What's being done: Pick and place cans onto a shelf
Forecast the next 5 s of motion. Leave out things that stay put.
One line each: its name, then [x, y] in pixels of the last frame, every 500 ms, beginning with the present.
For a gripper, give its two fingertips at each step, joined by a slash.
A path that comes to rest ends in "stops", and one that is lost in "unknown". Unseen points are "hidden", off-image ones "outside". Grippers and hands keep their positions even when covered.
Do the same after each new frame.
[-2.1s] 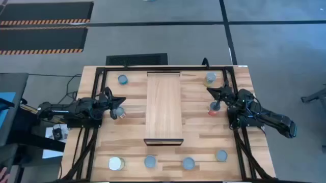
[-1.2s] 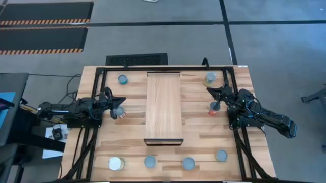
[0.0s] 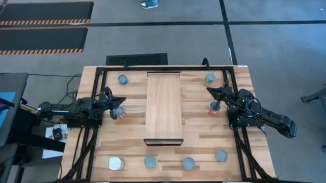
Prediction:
red labeled can: [214, 108] [214, 108] [214, 108] [214, 108] [214, 108] [214, 108] [214, 108] [213, 108] [208, 107] [195, 95] [181, 82]
robot's right gripper: [207, 89]/[207, 88] [208, 87]/[208, 86] [206, 92]/[206, 91] [202, 100]/[202, 100] [204, 101]/[204, 101] [209, 107]/[209, 106] [212, 111]/[213, 108] [212, 112]/[215, 107] [205, 108]/[205, 107] [191, 86]/[191, 86] [177, 84]/[177, 83]

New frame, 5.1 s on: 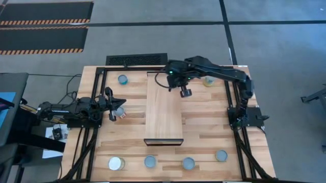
robot's left gripper: [126, 101]/[126, 101] [126, 101]/[126, 101] [126, 101]/[126, 101] [126, 100]/[126, 100] [126, 100]/[126, 100] [127, 101]/[127, 101] [127, 102]/[127, 102] [127, 100]/[127, 100] [127, 93]/[127, 93] [125, 83]/[125, 83] [125, 80]/[127, 82]
robot's right gripper: [177, 84]/[177, 84] [176, 84]/[176, 83] [174, 83]/[173, 80] [174, 87]/[174, 84] [170, 109]/[170, 109] [183, 131]/[183, 131] [194, 150]/[194, 150] [195, 149]/[195, 149] [196, 134]/[196, 134] [193, 115]/[193, 115] [192, 107]/[192, 107]

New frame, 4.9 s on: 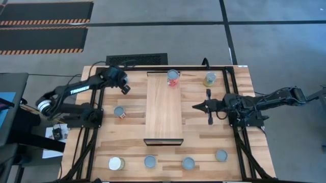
short teal can: [123, 80] [123, 80] hidden hidden [147, 94] [161, 97] [167, 93] [173, 90] stops
robot's left gripper: [126, 80]/[127, 82] [124, 78]/[126, 82] [124, 82]/[125, 82] [128, 86]/[128, 86] [147, 100]/[147, 100] [171, 100]/[171, 100] [173, 95]/[173, 95] [174, 93]/[174, 93] [174, 92]/[174, 94] [170, 96]/[170, 96] [147, 100]/[147, 100]
robot's right gripper: [192, 107]/[192, 107] [192, 106]/[192, 106] [192, 105]/[192, 105] [192, 105]/[192, 105] [192, 105]/[192, 105] [192, 106]/[192, 105] [192, 106]/[192, 106] [192, 106]/[192, 106] [192, 106]/[192, 106] [192, 107]/[192, 106] [192, 98]/[192, 97]

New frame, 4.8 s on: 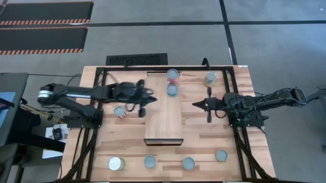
yellow labeled can: [210, 79] [210, 79] hidden hidden hidden [210, 82] [187, 103] [179, 102] [173, 100] stops
robot's left gripper: [156, 100]/[156, 100] [137, 99]/[137, 100] [133, 95]/[133, 95] stops
robot's right gripper: [192, 104]/[192, 103] [195, 88]/[197, 86] [201, 82]/[207, 78] [205, 79]/[209, 76] [206, 79]/[206, 78] [205, 85]/[205, 85] [189, 106]/[189, 106] [175, 106]/[175, 106] [174, 102]/[174, 101] stops

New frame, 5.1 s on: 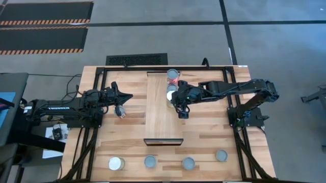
robot's left gripper: [133, 95]/[133, 95] [133, 95]/[133, 95] [133, 97]/[133, 97] [134, 99]/[134, 100] [134, 108]/[134, 108] [129, 106]/[129, 107] [125, 109]/[126, 111] [123, 111]/[125, 114] [123, 111]/[125, 114] [124, 112]/[125, 114] [124, 114]/[125, 114]
robot's right gripper: [171, 103]/[171, 101] [172, 104]/[172, 97] [185, 107]/[185, 105] [187, 111]/[187, 111] [190, 109]/[190, 108] [190, 106]/[190, 105] [190, 102]/[190, 102] stops

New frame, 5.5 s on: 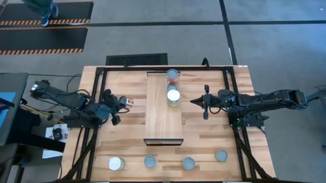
white and red can: [126, 102] [140, 110] [156, 118] [167, 114] [169, 109] [170, 108] [170, 108] [170, 107] [170, 107] stops
robot's left gripper: [126, 105]/[126, 105] [136, 113]/[136, 113] [155, 129]/[155, 129] [169, 118]/[169, 118] [170, 113]/[170, 113] [170, 112]/[170, 112] [169, 112]/[169, 112] [170, 111]/[170, 111] [171, 110]/[171, 111] [170, 112]/[170, 113] [168, 113]/[168, 114]

